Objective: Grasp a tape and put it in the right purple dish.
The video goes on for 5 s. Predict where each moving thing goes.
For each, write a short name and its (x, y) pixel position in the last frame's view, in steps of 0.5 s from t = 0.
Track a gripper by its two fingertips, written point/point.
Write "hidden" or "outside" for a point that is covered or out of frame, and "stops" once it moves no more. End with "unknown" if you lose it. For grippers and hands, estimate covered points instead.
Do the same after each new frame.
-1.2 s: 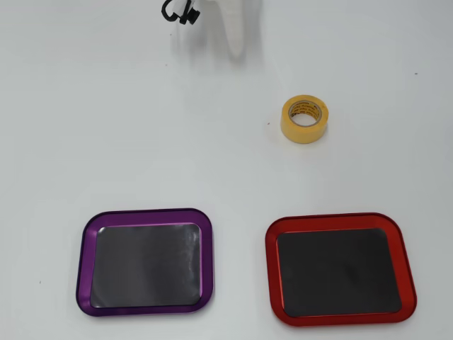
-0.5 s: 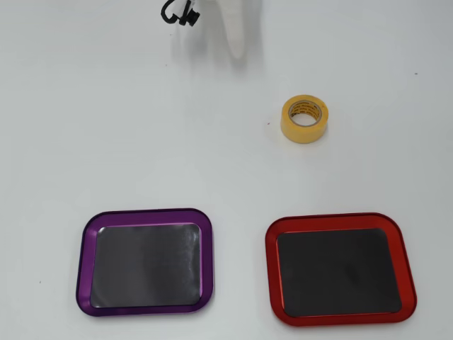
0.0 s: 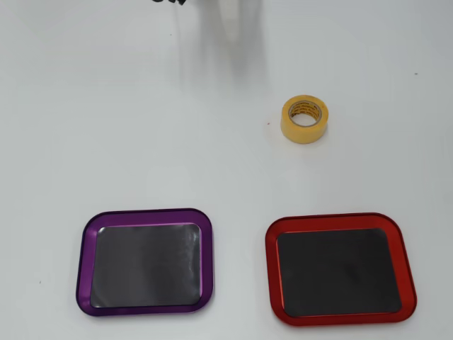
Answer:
yellow tape roll: (304, 119) (304, 119) (304, 119) (305, 118) (305, 111) (292, 86) (248, 69) (167, 156) (168, 229) (157, 254) (157, 257)
gripper: (225, 39)/(225, 39) (268, 41)/(279, 55) (299, 55)/(314, 67) (293, 77)/(306, 92) (295, 84)/(308, 97) (298, 85)/(298, 85) (222, 42)/(222, 42) (165, 148)/(165, 148) (168, 210)/(168, 210) (160, 211)/(160, 215) (161, 172)/(161, 192)

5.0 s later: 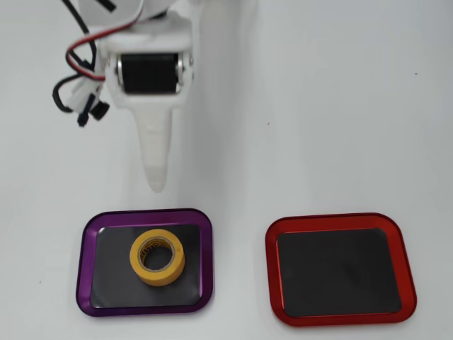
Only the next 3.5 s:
gripper: (161, 172)/(161, 192) (169, 1)/(164, 7) outside/(193, 10) (204, 52)/(201, 58) (210, 53)/(207, 62) (210, 50)/(210, 50) stops

